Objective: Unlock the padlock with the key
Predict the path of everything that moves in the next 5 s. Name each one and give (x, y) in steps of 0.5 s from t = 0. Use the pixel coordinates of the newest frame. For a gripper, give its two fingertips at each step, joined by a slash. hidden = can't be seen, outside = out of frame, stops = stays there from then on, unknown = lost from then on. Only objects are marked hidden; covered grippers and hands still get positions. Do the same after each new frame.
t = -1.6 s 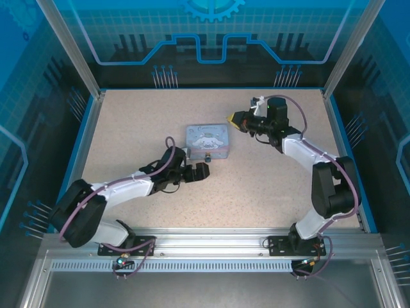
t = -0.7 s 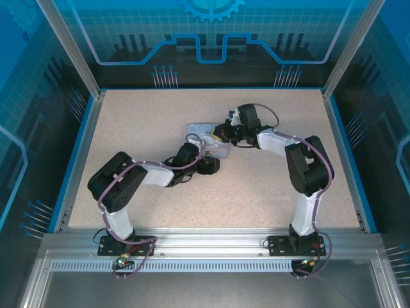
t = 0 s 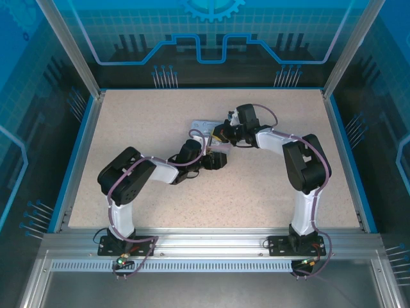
small blue padlock: (209, 155) (208, 155) (208, 155) (208, 155) (208, 155) (208, 155) hidden hidden hidden (217, 148) (218, 146)
robot's left gripper: (211, 156)/(226, 158) (211, 157)/(222, 156) (211, 157)/(220, 155) (211, 157)/(217, 155) (211, 157)/(214, 156) (211, 156)/(214, 155) (213, 157)/(214, 157) (215, 154)/(217, 154) (215, 157)/(216, 156) (216, 149)/(217, 148) (217, 146)/(217, 145)
robot's right gripper: (212, 135)/(212, 135) (212, 135)/(212, 135) (212, 135)/(212, 135) (212, 135)/(212, 135) (212, 135)/(212, 135) (212, 135)/(212, 135) (211, 135)/(211, 135) (216, 123)/(216, 123) (238, 119)/(238, 119) (234, 154)/(234, 154) (230, 153)/(230, 153)

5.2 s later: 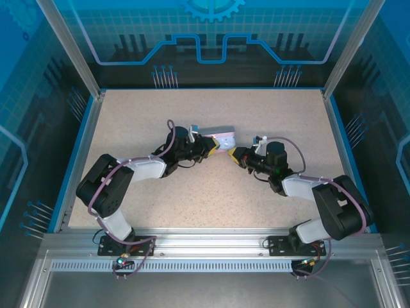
light blue cartoon tin box: (215, 140) (215, 140) (215, 140) (215, 140) (213, 140) (211, 138) (210, 137) (210, 137) (207, 135) (205, 134) (203, 132)
small blue padlock: (218, 146) (218, 146) (218, 146) (218, 146) (217, 145) (215, 143) (214, 142) (214, 142) (212, 141) stops
small silver key: (221, 150) (221, 150) (221, 150) (221, 150) (221, 149) (219, 147) (218, 147) (217, 146) (215, 144) stops
robot's left gripper: (217, 146)/(217, 145) (217, 146)/(217, 145) (217, 146)/(217, 145) (217, 146)/(217, 145) (216, 146)/(217, 145) (214, 145)/(215, 143) (214, 144)/(214, 142) (213, 143)/(214, 142) (212, 142)/(213, 140) stops
robot's right gripper: (230, 152)/(230, 152) (227, 152)/(227, 152) (226, 154)/(226, 154) (225, 152)/(225, 152) (224, 150)/(224, 150) (221, 148)/(221, 148) (220, 148)/(220, 148) (218, 146)/(218, 146) (216, 143)/(216, 143) stops

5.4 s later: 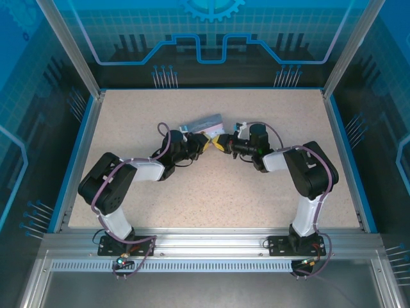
light blue cartoon tin box: (202, 132) (204, 133) (206, 135) (208, 136) (210, 138) (210, 139) (211, 140) (211, 140) (211, 140) (212, 142) (213, 145)
small blue padlock: (209, 140) (210, 143) (212, 145) (213, 145) (213, 147) (214, 147) (214, 148) (214, 148) (214, 148) (214, 152) (212, 163)
small silver key: (213, 141) (214, 145) (217, 148) (217, 150) (218, 151) hidden hidden hidden hidden (218, 156) (217, 167)
robot's left gripper: (210, 141)/(210, 140) (210, 145)/(211, 144) (211, 146)/(212, 145) (213, 146)/(213, 145) (213, 148)/(214, 147) (214, 148)/(214, 147) (214, 148)/(215, 146) (214, 148)/(215, 146) (214, 147)/(215, 146) (213, 150)/(214, 149) (209, 165)/(211, 163)
robot's right gripper: (213, 141)/(213, 141) (214, 141)/(215, 146) (220, 142)/(224, 151) (226, 146)/(236, 148) (223, 154)/(231, 150) (219, 157)/(227, 151) (216, 155)/(223, 149) (219, 153)/(219, 152) (213, 155)/(220, 151) (225, 150)/(234, 150) (219, 156)/(227, 157)

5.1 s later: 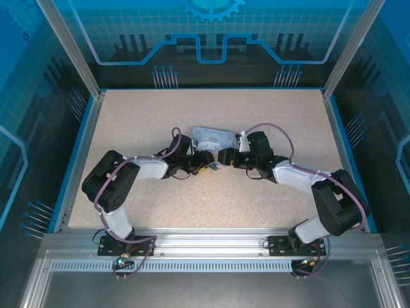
light blue cartoon tin box: (213, 146) (210, 145) (209, 142) (208, 141) (205, 137) stops
small blue padlock: (212, 166) (211, 163) (209, 162) (208, 160) (208, 157) stops
small silver key: (217, 169) (216, 169) (213, 167) (211, 167) stops
robot's left gripper: (207, 167)/(214, 162) (191, 167)/(206, 157) (176, 155)/(190, 143) (176, 155)/(189, 143) (176, 156)/(190, 144) (177, 157)/(191, 145) (180, 155)/(193, 143) (181, 156)/(194, 143) (181, 155)/(194, 142) stops
robot's right gripper: (217, 156)/(227, 158) (211, 156)/(220, 158) (209, 155)/(219, 157) (211, 165)/(221, 168) (204, 148)/(214, 149) (209, 161)/(217, 161) (207, 162)/(215, 162) (205, 160)/(211, 160) stops

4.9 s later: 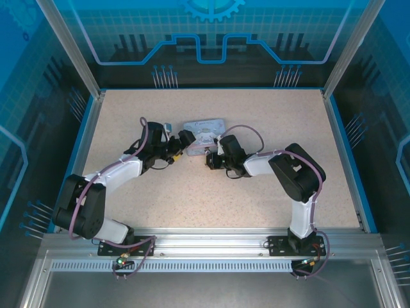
light blue cartoon tin box: (205, 137) (206, 141) (209, 142) (211, 145) (212, 145) (213, 144) (215, 143) (215, 143) (216, 142) stops
small blue padlock: (209, 157) (212, 158) (218, 160) (221, 161) (223, 161) (224, 160) (225, 158) (226, 157) (227, 156) (229, 153) (231, 150)
small silver key: (208, 166) (211, 169) (214, 169) (215, 171) (218, 171) (219, 171) (220, 169) (222, 168) (223, 167) (225, 163) (228, 158)
robot's left gripper: (182, 152)/(195, 140) (180, 152)/(193, 140) (180, 149)/(198, 140) (177, 157)/(196, 151) (177, 158)/(197, 152) (179, 157)/(199, 152) (180, 157)/(200, 151) (181, 156)/(201, 151) (183, 156)/(202, 150) stops
robot's right gripper: (207, 160)/(209, 160) (212, 163)/(213, 163) (217, 163)/(217, 163) (218, 165)/(219, 165) (222, 164)/(222, 164) (222, 163)/(223, 163) (223, 161)/(224, 161) (224, 159)/(225, 159) (226, 159)/(226, 159) (227, 156)/(228, 156) (229, 152)/(230, 152)

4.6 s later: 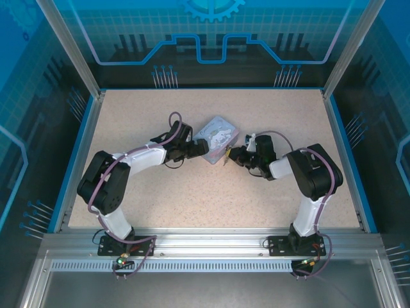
light blue cartoon tin box: (217, 140) (217, 139) (224, 138) stops
small blue padlock: (229, 152) (232, 150) (238, 150) (238, 149) (240, 147) (243, 145) (245, 144) (249, 146) (254, 149) (258, 153) (262, 160)
small silver key: (225, 162) (229, 157) (234, 158) (234, 158) (237, 157) (239, 155) (242, 153) (246, 155) (250, 157) (254, 160) (257, 166)
robot's left gripper: (185, 155)/(204, 150) (186, 155)/(205, 150) (181, 164)/(200, 159) (182, 158)/(202, 153) (194, 149)/(215, 147) (194, 146)/(216, 148) (195, 145)/(216, 147) (195, 145)/(217, 146) (195, 141)/(217, 143) (188, 135)/(211, 136) (176, 143)/(199, 143)
robot's right gripper: (228, 154)/(228, 154) (230, 152)/(231, 152) (237, 152)/(237, 152) (237, 151)/(237, 151) (237, 153)/(238, 154) (239, 152)/(239, 153) (243, 146)/(243, 147) (252, 147)/(252, 148) (254, 148)/(255, 148) (255, 157)/(256, 158) (260, 166)/(262, 169)

